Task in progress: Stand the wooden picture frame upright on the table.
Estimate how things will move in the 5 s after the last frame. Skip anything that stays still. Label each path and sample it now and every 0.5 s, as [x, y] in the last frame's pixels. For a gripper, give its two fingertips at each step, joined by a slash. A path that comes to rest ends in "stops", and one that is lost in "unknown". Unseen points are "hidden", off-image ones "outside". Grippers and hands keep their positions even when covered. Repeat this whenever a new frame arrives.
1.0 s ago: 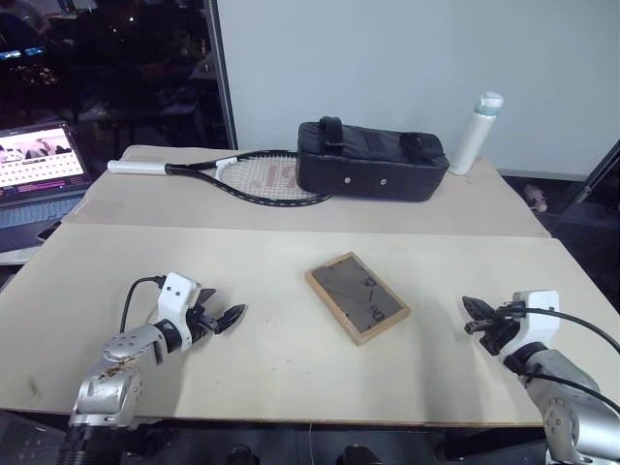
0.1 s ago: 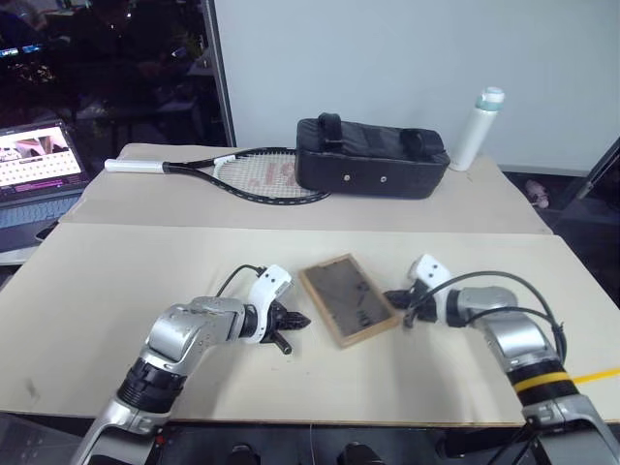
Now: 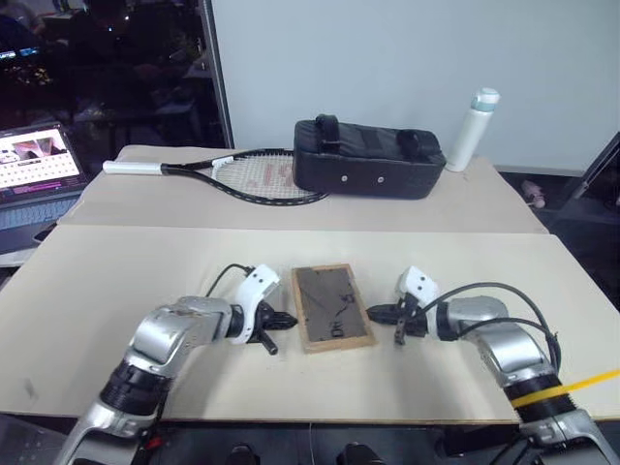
wooden picture frame: [332, 307] [324, 310] [325, 314] [328, 319] [309, 294] [326, 291] [330, 287] [314, 270] [324, 258] [334, 244] [335, 237]
left gripper: [297, 322]/[294, 319] [298, 318]/[289, 322] [309, 323]/[294, 330] [326, 337]/[315, 343] [303, 313]/[296, 316] [319, 312]/[311, 314] [320, 299]/[312, 302] [301, 281]/[294, 286] [297, 275]/[286, 275] [290, 273]/[276, 265] [294, 269]/[277, 253]
right gripper: [366, 313]/[367, 310] [366, 313]/[368, 311] [367, 318]/[369, 315] [359, 327]/[361, 324] [393, 270]/[395, 267] [325, 296]/[333, 270] [329, 310]/[341, 278] [378, 269]/[394, 231] [359, 260]/[376, 232] [346, 262]/[360, 246] [328, 269]/[341, 263]

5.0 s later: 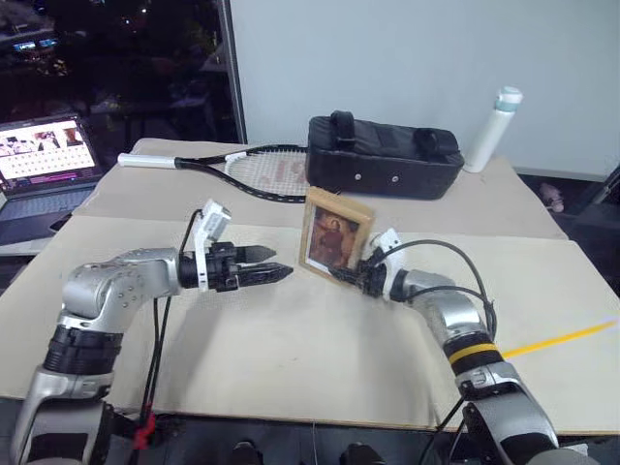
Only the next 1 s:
wooden picture frame: [335, 237] [336, 244] [338, 251]
left gripper: [294, 269]/[277, 253] [287, 273]/[268, 255] [280, 277]/[259, 257]
right gripper: [328, 269]/[341, 263] [331, 285]/[347, 274] [333, 301]/[353, 285]

